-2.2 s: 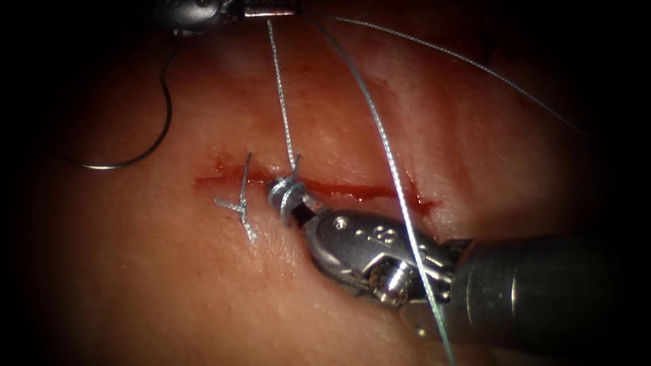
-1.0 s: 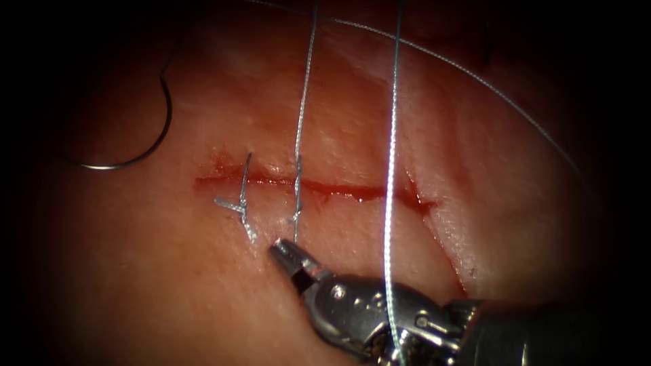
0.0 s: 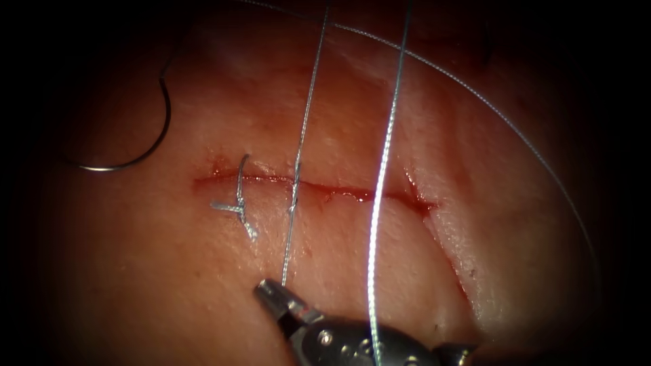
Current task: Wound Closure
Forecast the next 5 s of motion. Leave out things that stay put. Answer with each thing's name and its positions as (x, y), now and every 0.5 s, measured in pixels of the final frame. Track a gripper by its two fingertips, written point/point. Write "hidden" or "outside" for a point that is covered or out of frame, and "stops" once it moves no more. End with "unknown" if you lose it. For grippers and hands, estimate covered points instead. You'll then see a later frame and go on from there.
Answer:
curved suture needle: (134, 142) (134, 142) (134, 142) (134, 142) (134, 142) (134, 142) (134, 142) (134, 142) (138, 139) (141, 135) (148, 134)
light blue suture thread: (346, 147) (347, 149) (346, 151) (339, 157) (332, 162) (300, 178) (290, 183) (287, 183) (286, 186) (285, 188) (288, 193)
left gripper: outside outside outside outside (317, 0)/(320, 5) (290, 56)/(293, 73) (280, 140)/(282, 157) (273, 184)/(275, 199) (258, 179)/(260, 193) (243, 175)/(245, 187) (260, 181)/(262, 193)
right gripper: (265, 281)/(256, 290) (262, 286)/(253, 295) (262, 280)/(251, 294) (277, 226)/(256, 264) (292, 172)/(261, 234) (230, 133)/(215, 166) (214, 105)/(211, 113) (203, 86)/(200, 96) (226, 97)/(225, 118) (249, 108)/(249, 141) (248, 137)/(259, 177)

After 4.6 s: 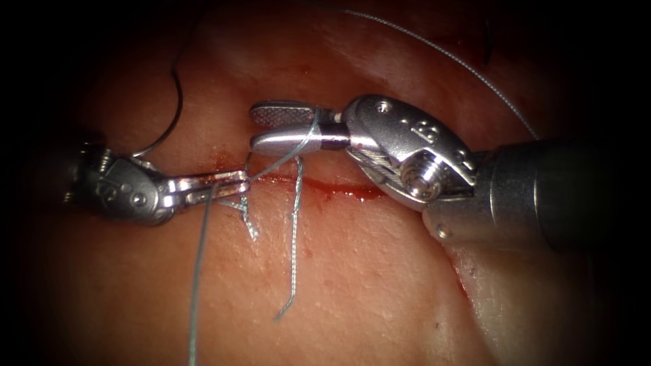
light blue suture thread: (285, 188) (289, 195) (293, 204) (295, 217) (295, 218) (294, 217) (297, 206) (297, 200) (303, 201) (294, 200) (292, 198)
left gripper: (247, 176)/(249, 188) (261, 181)/(263, 193) (265, 181)/(266, 193) (274, 183)/(275, 195) (275, 197)/(276, 209) (265, 236)/(265, 248) (246, 329)/(246, 344) outside outside outside outside
right gripper: (251, 111)/(251, 143) (251, 144)/(266, 187) (261, 186)/(298, 243) (259, 256)/(306, 304) (260, 288)/(284, 312) (269, 293)/(277, 301) (289, 239)/(298, 248) (286, 190)/(292, 199) (311, 150)/(317, 160) (308, 131)/(314, 140) (301, 116)/(306, 125)

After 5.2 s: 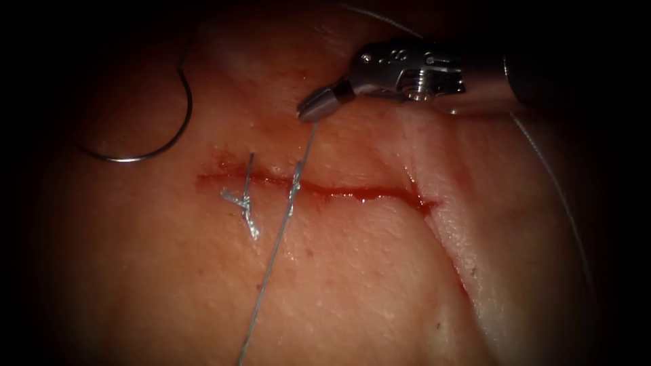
light blue suture thread: (293, 197) (294, 197) (293, 197) (292, 199) (294, 201) (318, 192) (356, 173) (344, 177) (346, 178) (338, 184) (336, 186)
left gripper: outside outside outside outside outside (267, 216)/(266, 234) (316, 74)/(316, 91) (321, 106)/(321, 120) (299, 117)/(300, 130) (295, 145)/(296, 159) (308, 166)/(308, 180)
right gripper: (297, 111)/(302, 120) (299, 105)/(303, 114) (301, 96)/(306, 113) (318, 65)/(325, 113) (356, 24)/(349, 69) (279, 99)/(267, 158) (215, 179)/(204, 249) (240, 169)/(233, 242) (279, 143)/(271, 207) (292, 120)/(287, 181) (319, 105)/(300, 146)

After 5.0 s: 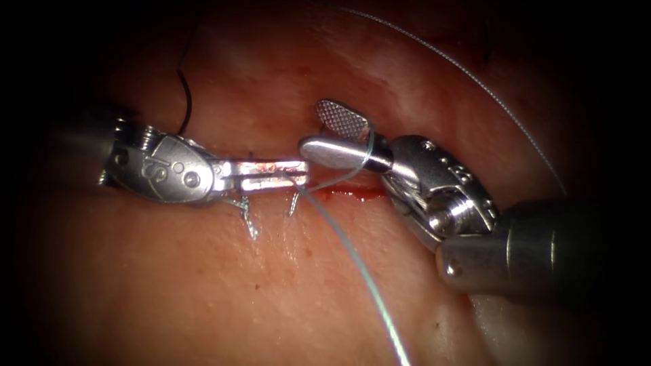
curved suture needle: (150, 135) (150, 135) (150, 129) (150, 129) (147, 116) (142, 94) (143, 76) stops
light blue suture thread: (336, 186) (344, 186) (341, 181) (338, 183) (329, 189) (318, 196) (346, 166) (356, 158) (355, 158) (352, 158) (349, 162)
left gripper: (308, 166)/(308, 180) (334, 159)/(334, 172) (329, 145)/(329, 158) (328, 151)/(328, 163) (302, 141)/(302, 153) (262, 117)/(262, 130) (278, 26)/(278, 38) outside outside outside outside
right gripper: (319, 105)/(300, 146) (344, 128)/(314, 145) (330, 118)/(296, 129) (317, 127)/(291, 139) (306, 150)/(291, 161) (302, 181)/(295, 190) (298, 224)/(293, 234) (287, 230)/(282, 240) (281, 238)/(275, 250) (281, 241)/(275, 252) (277, 256)/(272, 266)

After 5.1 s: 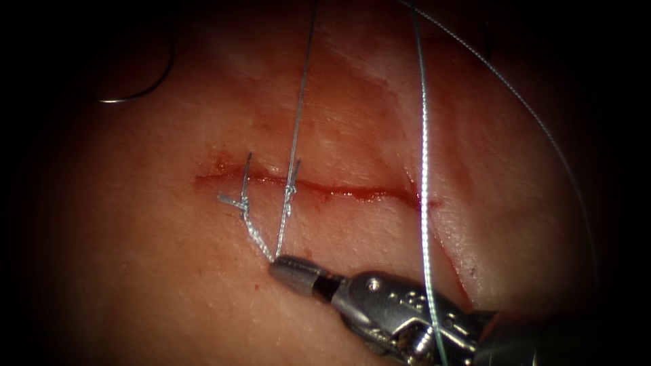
light blue suture thread: (348, 163) (352, 163) (355, 163) (368, 161) (369, 155) (366, 153) (374, 142) (459, 124) (487, 102) (498, 76) (364, 141)
right gripper: (276, 259)/(271, 269) (321, 240)/(302, 273) (366, 220)/(334, 276) (342, 122)/(305, 169) (299, 106)/(262, 149) (277, 101)/(239, 140) (253, 111)/(230, 136) (289, 123)/(261, 162) (331, 133)/(299, 180) (369, 146)/(339, 193) (367, 150)/(337, 197)

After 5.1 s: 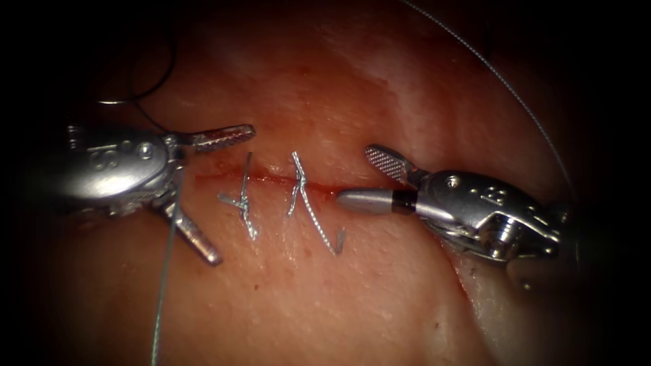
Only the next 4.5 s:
light blue suture thread: (331, 158) (338, 161) (438, 114) (503, 81) stops
left gripper: (253, 130)/(218, 261) (273, 158)/(251, 265) (195, 141)/(167, 270) outside outside outside (314, 102)/(273, 227) (354, 183)/(350, 268) (351, 201)/(353, 270) (347, 190)/(347, 216)
right gripper: (367, 150)/(337, 197) (364, 153)/(334, 201) (356, 153)/(327, 203) (343, 158)/(313, 209) (335, 163)/(305, 213) (336, 163)/(305, 215) (356, 162)/(328, 215) (417, 159)/(394, 210) (425, 161)/(404, 211) (411, 168)/(388, 219)

